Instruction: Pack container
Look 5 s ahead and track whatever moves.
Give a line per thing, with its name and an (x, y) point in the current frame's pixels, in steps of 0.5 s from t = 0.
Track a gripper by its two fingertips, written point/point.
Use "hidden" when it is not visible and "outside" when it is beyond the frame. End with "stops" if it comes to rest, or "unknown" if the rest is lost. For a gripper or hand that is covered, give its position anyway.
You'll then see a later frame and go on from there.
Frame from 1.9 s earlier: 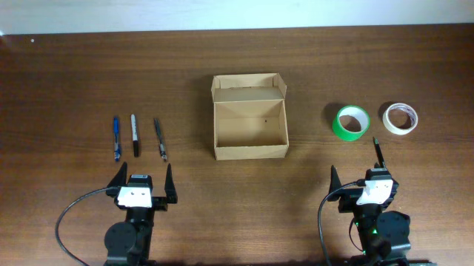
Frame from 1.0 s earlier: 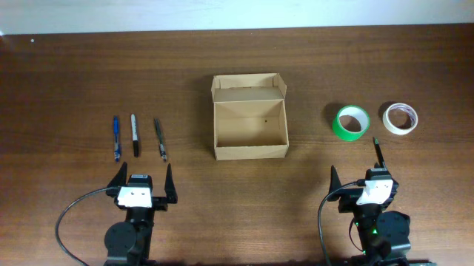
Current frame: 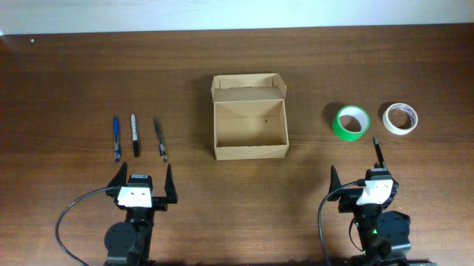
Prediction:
green tape roll: (351, 123) (351, 123) (351, 123) (351, 123) (351, 123) (351, 123) (350, 125) (347, 117) (310, 84) (253, 102) (238, 120)
black pen: (382, 160) (382, 160) hidden (382, 160) (382, 160) (384, 157) (380, 154) (367, 155) stops
robot's left gripper: (128, 164)/(168, 165) (138, 166)/(177, 171) (118, 136)/(162, 140) (131, 94)/(171, 101) (134, 98)/(173, 105) stops
robot's right gripper: (334, 167)/(373, 165) (312, 174)/(347, 159) (324, 130)/(364, 117) (352, 80)/(394, 81) (369, 101)/(397, 114) (357, 118)/(381, 130) (361, 136)/(363, 137) (362, 124)/(364, 125) (336, 79)/(337, 79) (253, 100)/(253, 100) (249, 116)/(249, 116)

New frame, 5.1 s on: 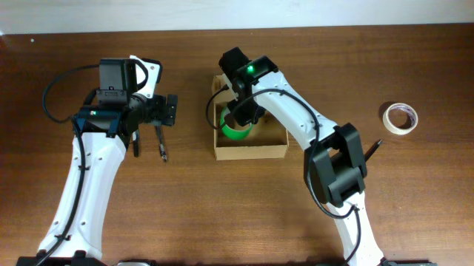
white masking tape roll: (400, 118) (400, 118) hidden (400, 118) (400, 118) (400, 118) (400, 120) (389, 103) (320, 50) (247, 99) (240, 114)
robot's right gripper: (248, 118)/(249, 118) (246, 126)/(251, 123) (259, 68)/(278, 60) (416, 83)/(447, 97) (405, 120)/(421, 137) (405, 119)/(419, 136) (406, 135)/(411, 140) (417, 118)/(418, 118) (318, 45)/(319, 45) (257, 99)/(257, 99) (250, 109)/(250, 109)

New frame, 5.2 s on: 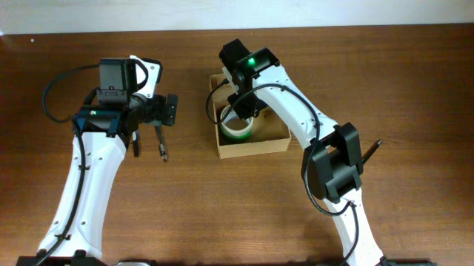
black pen: (366, 157) hidden (366, 157) (366, 157) (366, 157) (366, 157) (366, 157) (366, 157) (358, 139) (332, 93) (317, 65)
robot's right gripper: (245, 114)/(253, 109) (257, 97)/(269, 90) (428, 92)/(461, 105) (378, 131)/(396, 150) (361, 136)/(374, 155) (361, 140)/(378, 156) (363, 155)/(373, 165) (365, 157)/(372, 164) (364, 154)/(364, 154) (369, 90)/(369, 90) (284, 84)/(284, 84)

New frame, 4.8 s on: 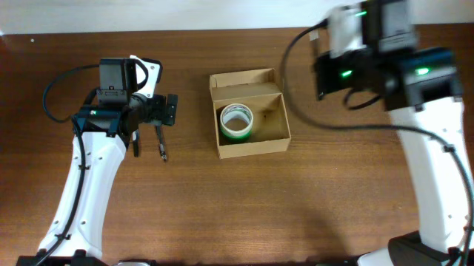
black pen: (317, 65) hidden hidden (244, 136) (249, 134) (250, 134) (248, 147) (248, 151) stops
robot's left gripper: (134, 98)/(173, 105) (134, 98)/(173, 105) (134, 98)/(173, 105) (134, 98)/(173, 105) (134, 98)/(173, 105) (134, 98)/(173, 105) (134, 98)/(173, 105) (134, 98)/(173, 105) (137, 101)/(175, 108) (101, 120)/(140, 123) (94, 147)/(125, 143)
robot's right gripper: (310, 69)/(311, 69) (261, 101)/(262, 101) (249, 121)/(249, 121) (244, 136)/(244, 135) (252, 134)/(252, 133) (250, 135)/(250, 135) (249, 147)/(250, 121) (281, 76)/(311, 44) (411, 70)/(449, 86) (404, 80)/(438, 98) (404, 80)/(437, 98)

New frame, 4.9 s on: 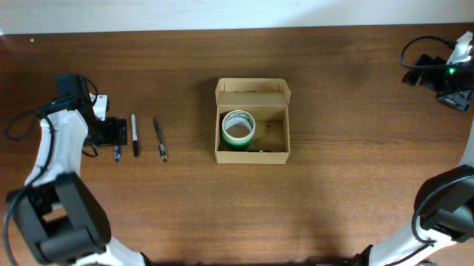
blue pen: (116, 138) (116, 138) (117, 122) (117, 106) hidden (241, 102) (250, 134) (252, 144) stops
robot's left gripper: (88, 142)/(124, 139) (106, 147)/(129, 144) (119, 142)/(123, 141) (119, 118)/(119, 118) (190, 51)/(190, 51) (239, 99)/(239, 100) (251, 139)/(251, 139) (251, 142)/(252, 147) (237, 121)/(243, 136) (98, 102)/(121, 103) (131, 135)/(146, 133)

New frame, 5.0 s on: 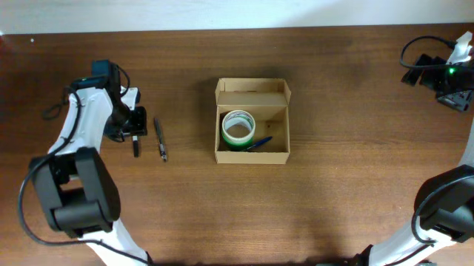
grey marker with black cap: (135, 135) (135, 135) (138, 135) (140, 138) (130, 46) (246, 110) (258, 141) hidden (262, 145) stops
robot's left gripper: (131, 135)/(146, 133) (135, 132)/(148, 131) (136, 137)/(149, 135) (142, 139)/(142, 139) (128, 53)/(129, 53) (243, 109)/(243, 110) (255, 142)/(255, 142) (252, 138)/(253, 152) (219, 97)/(227, 113) (139, 120)/(156, 121) (156, 136)/(170, 132)

